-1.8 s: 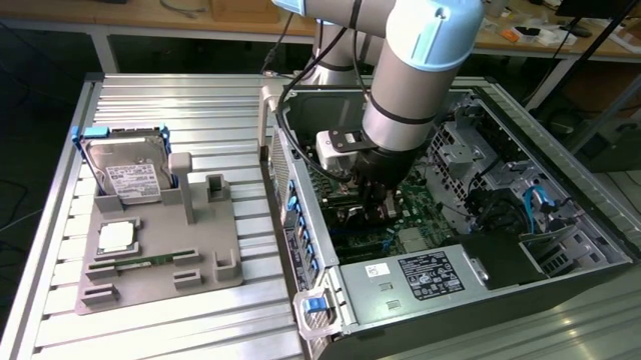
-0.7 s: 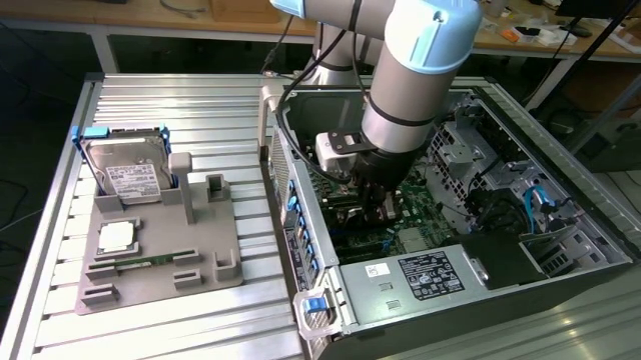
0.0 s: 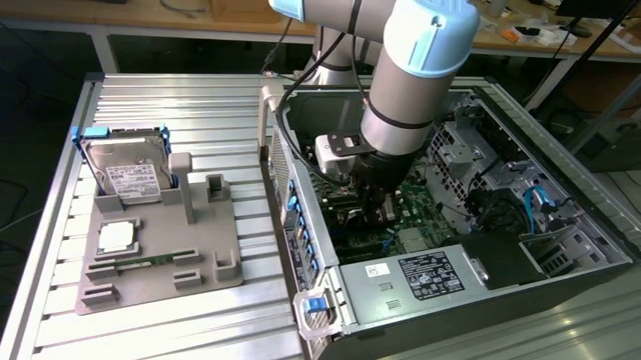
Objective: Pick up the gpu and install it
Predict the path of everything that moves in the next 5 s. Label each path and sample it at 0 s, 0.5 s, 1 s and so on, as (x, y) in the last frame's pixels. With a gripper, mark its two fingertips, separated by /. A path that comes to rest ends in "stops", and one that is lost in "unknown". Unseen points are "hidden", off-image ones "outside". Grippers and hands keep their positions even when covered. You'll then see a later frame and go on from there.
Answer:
gripper: (359, 213)/(363, 222) (359, 213)/(362, 222) (359, 213)/(362, 222) (358, 211)/(363, 224) (360, 209)/(364, 222) (363, 203)/(368, 216) (367, 203)/(370, 208) stops

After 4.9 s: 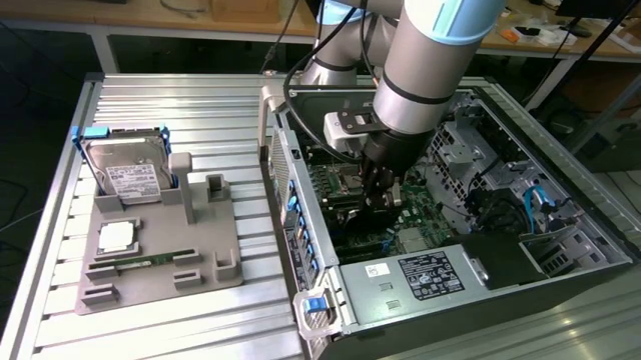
gripper: (366, 204)/(366, 205) (366, 204)/(366, 205) (361, 205)/(362, 205) (354, 206)/(354, 206) (348, 207)/(348, 207) (344, 207)/(344, 207) (339, 208)/(339, 208) (338, 209)/(338, 210) (337, 211)/(337, 211) (338, 208)/(338, 208) (339, 202)/(339, 202)

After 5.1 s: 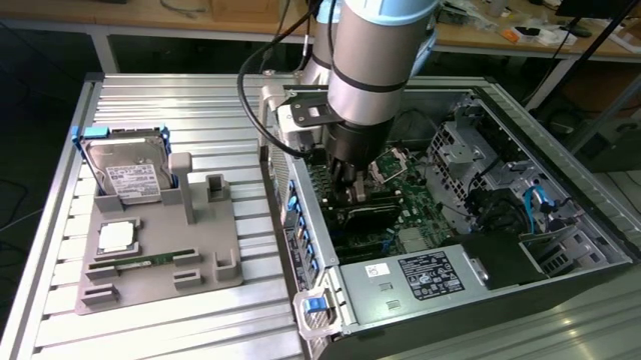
gripper: (338, 201)/(338, 201) (331, 196)/(331, 197) (324, 195)/(325, 195) (317, 192)/(317, 193) (313, 193)/(313, 193) (314, 193)/(314, 194) (320, 192)/(320, 192) stops

